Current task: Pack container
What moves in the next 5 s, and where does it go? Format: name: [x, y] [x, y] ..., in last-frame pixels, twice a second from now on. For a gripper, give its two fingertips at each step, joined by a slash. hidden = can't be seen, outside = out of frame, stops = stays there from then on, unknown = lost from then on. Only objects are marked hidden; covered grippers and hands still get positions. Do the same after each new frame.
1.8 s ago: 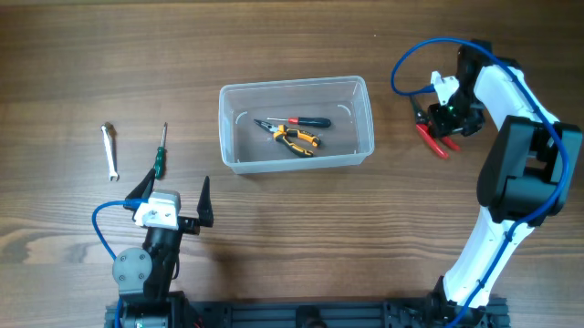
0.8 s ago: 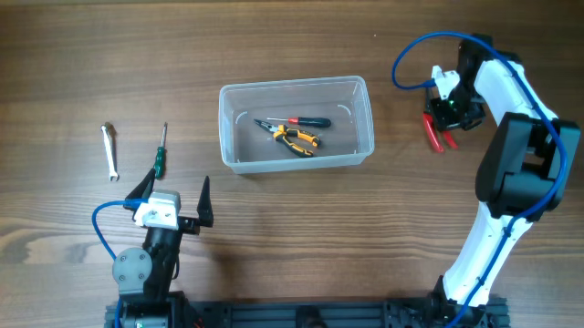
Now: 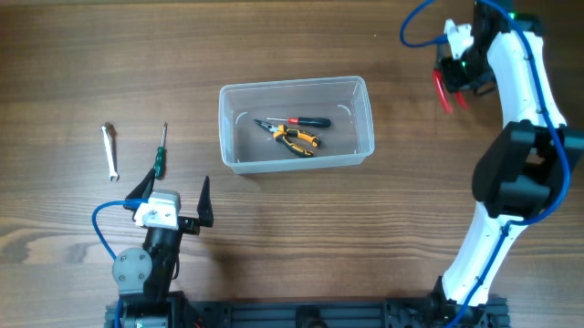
red-handled snips: [447, 81] [379, 94] [312, 106] [290, 117] [292, 128] [290, 137] [286, 146] [283, 149] stops
robot's right gripper: [448, 81]/[451, 80] [365, 64]/[367, 62] [301, 105]/[302, 102] [297, 116]/[298, 113] [297, 122]/[298, 119] [296, 129]/[297, 126] [296, 136]/[298, 129] [295, 140]/[301, 122] [306, 83]/[332, 44] [438, 33]/[497, 15] [499, 65]/[555, 70]

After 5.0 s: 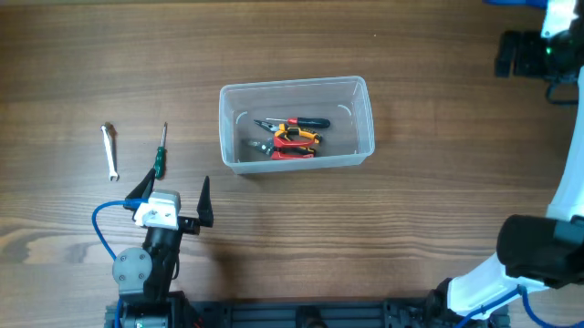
robot's left gripper: [156, 170]/[206, 178] [156, 170]/[206, 178] [156, 170]/[206, 178] [156, 170]/[206, 178] [166, 170]/[214, 181] [159, 176]/[212, 194] [132, 154]/[199, 178] [106, 120]/[168, 128] [103, 145]/[154, 134] [90, 138]/[138, 122] [62, 126]/[113, 114]
robot's right gripper: [498, 62]/[555, 67] [480, 90]/[529, 97] [475, 113]/[522, 119] stops

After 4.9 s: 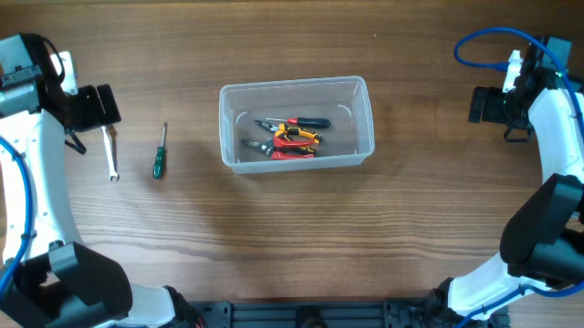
robot's left gripper: [61, 124]/[113, 111] [69, 128]/[118, 119] [73, 123]/[120, 114] [83, 145]/[125, 134] [83, 154]/[124, 143] [82, 149]/[124, 138] [88, 152]/[129, 143] stops

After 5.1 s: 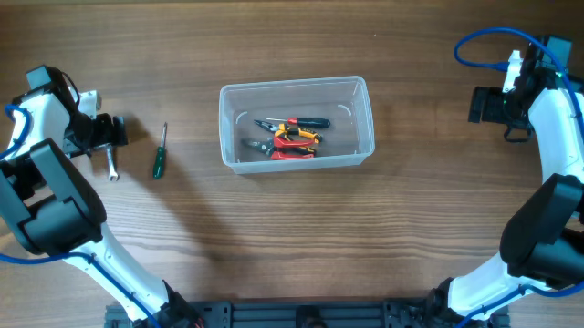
silver wrench: [110, 151] [110, 151] [110, 151] [110, 151] [110, 151] [109, 151] [109, 151] [111, 126] [135, 71] hidden hidden
robot's left gripper: [89, 149]/[129, 141] [92, 152]/[131, 143] [94, 150]/[128, 143] [101, 147]/[119, 143] [107, 145]/[117, 143] [110, 143]/[115, 142] [113, 143]/[114, 143] [102, 112]/[103, 111] [166, 52]/[167, 52] [272, 64]/[274, 65] [300, 94]/[301, 95]

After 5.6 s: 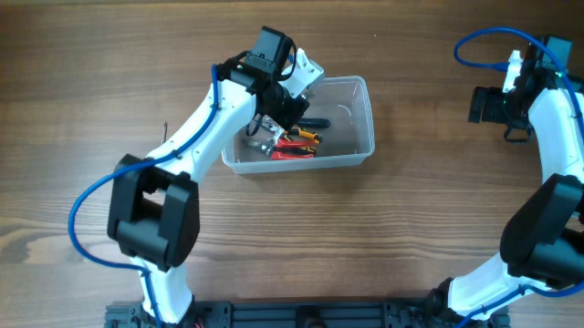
silver wrench: [289, 117] [286, 128] [280, 123] stops
robot's left gripper: [300, 111]/[301, 111] [296, 115]/[304, 122] [294, 87]/[318, 109] [234, 34]/[276, 62] [133, 99]/[183, 102] [89, 136]/[139, 125] [102, 147]/[146, 131] [111, 173]/[153, 154] [111, 146]/[155, 133] [126, 131]/[171, 125] [133, 130]/[180, 128]

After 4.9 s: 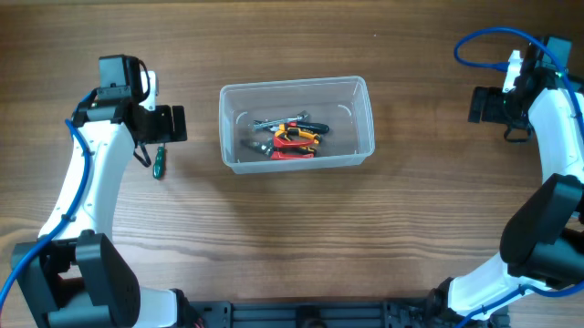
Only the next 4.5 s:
robot's left gripper: [134, 129]/[180, 127] [141, 143]/[185, 144] [127, 154]/[169, 150] [131, 148]/[173, 147] [136, 155]/[177, 154] [136, 156]/[177, 157] [145, 162]/[184, 165] [144, 155]/[184, 159] stops

